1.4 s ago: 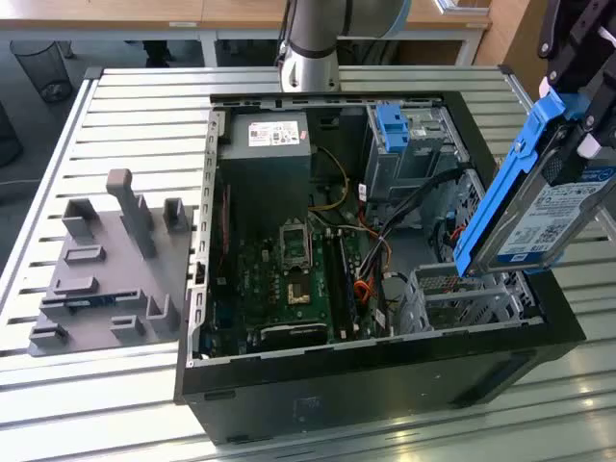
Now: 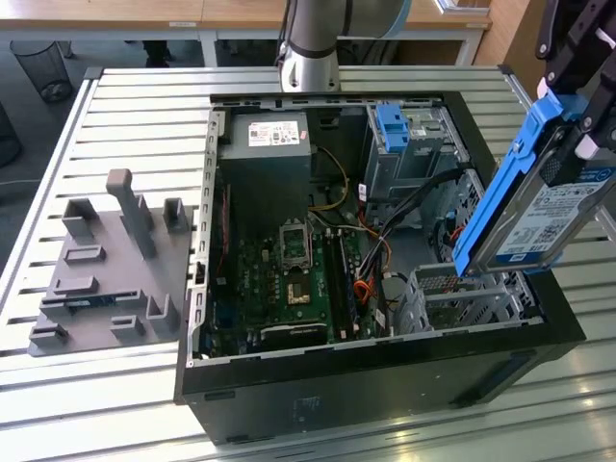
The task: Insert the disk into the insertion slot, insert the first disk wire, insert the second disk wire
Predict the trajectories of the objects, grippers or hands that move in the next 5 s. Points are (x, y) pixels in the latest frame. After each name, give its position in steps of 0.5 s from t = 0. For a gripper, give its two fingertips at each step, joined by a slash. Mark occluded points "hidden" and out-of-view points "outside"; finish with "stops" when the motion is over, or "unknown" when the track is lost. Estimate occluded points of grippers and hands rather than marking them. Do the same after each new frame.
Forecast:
hard disk in blue caddy: (546, 195) (541, 198) (537, 201) (532, 204) (528, 204) (522, 206) (517, 209) (514, 212) (510, 214) (507, 217) (503, 219)
black two-finger gripper: (559, 181)/(553, 164) (552, 185)/(547, 168) (546, 189)/(541, 172) (539, 193)/(534, 176) (533, 193)/(528, 177) (526, 195)/(522, 179) (520, 197)/(515, 181) (515, 200)/(511, 184) (511, 204)/(506, 188) (506, 207)/(502, 191) (501, 210)/(498, 194)

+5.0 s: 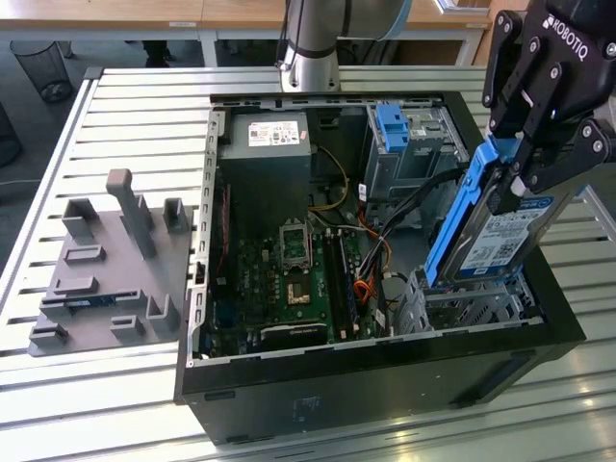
hard disk in blue caddy: (503, 219) (501, 221) (499, 223) (497, 224) (495, 227) (494, 229) (493, 232) (491, 235) (489, 237) stops
black two-finger gripper: (501, 210)/(498, 194) (498, 211)/(494, 196) (495, 212)/(491, 197) (492, 214)/(488, 198) (490, 217)/(486, 201) (489, 219)/(485, 204) (487, 222)/(483, 207) (485, 226)/(481, 210) (483, 229)/(480, 213) stops

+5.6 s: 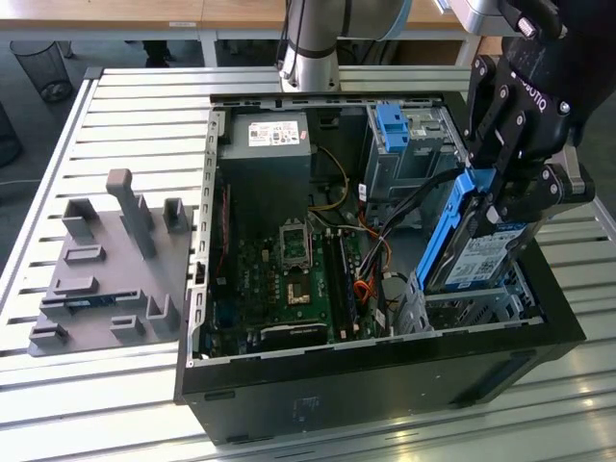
hard disk in blue caddy: (486, 243) (485, 244) (485, 246) (483, 248) (482, 249) (481, 251) (480, 253) (479, 255) (478, 257) (476, 260) (476, 262)
black two-finger gripper: (480, 235)/(476, 219) (480, 236)/(476, 221) (479, 237)/(475, 222) (478, 239)/(474, 224) (476, 241)/(473, 226) (475, 243)/(471, 229) (475, 245)/(471, 231) (473, 247)/(469, 233) (472, 250)/(468, 236) stops

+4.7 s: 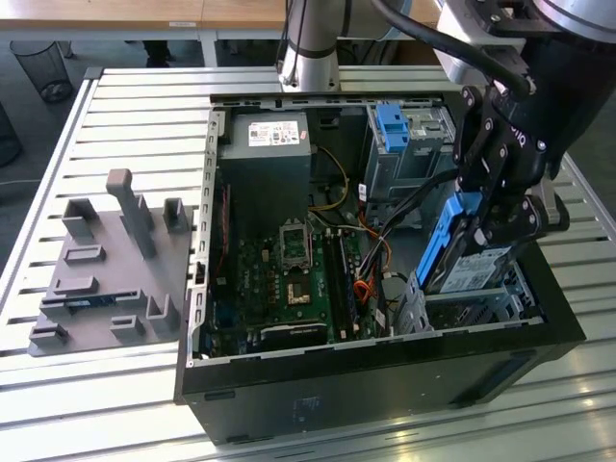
hard disk in blue caddy: (476, 261) (475, 263) (474, 264) (473, 266) (472, 269) (470, 270) (469, 272) (468, 274) (467, 276) stops
black two-finger gripper: (471, 253)/(467, 239) (469, 256)/(466, 241) (468, 258)/(465, 243) (467, 260)/(463, 245) (466, 262)/(462, 247) (465, 264)/(461, 249) (464, 265)/(461, 251) (463, 267)/(460, 253) (462, 269)/(459, 255) stops

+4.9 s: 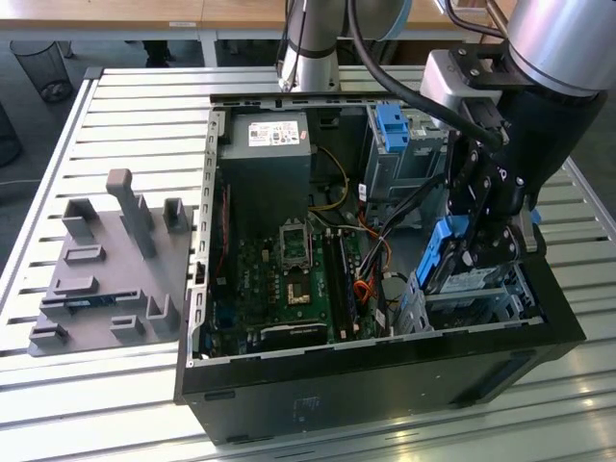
hard disk in blue caddy: (466, 279) (465, 281) (464, 282) (463, 284) (462, 285) (461, 287) (460, 289) (452, 305) (447, 317) stops
black two-finger gripper: (460, 272)/(457, 259) (459, 274)/(456, 260) (458, 275)/(455, 262) (457, 277)/(454, 264) (456, 279)/(453, 266) (455, 281)/(452, 268) (454, 283)/(451, 269) (455, 285)/(450, 267) (455, 286)/(449, 266) (453, 283)/(449, 269) (449, 273)/(449, 268)

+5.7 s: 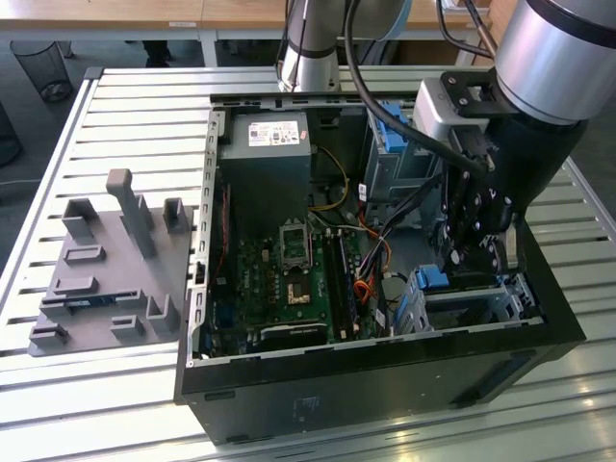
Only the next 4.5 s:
black two-finger gripper: (449, 271)/(449, 266) (450, 271)/(449, 265) (452, 270)/(451, 265) (454, 270)/(453, 264) (457, 270)/(456, 264) (460, 270)/(459, 264) (463, 269)/(462, 264) (467, 269)/(467, 263) (470, 266)/(469, 260) (470, 258)/(469, 252)

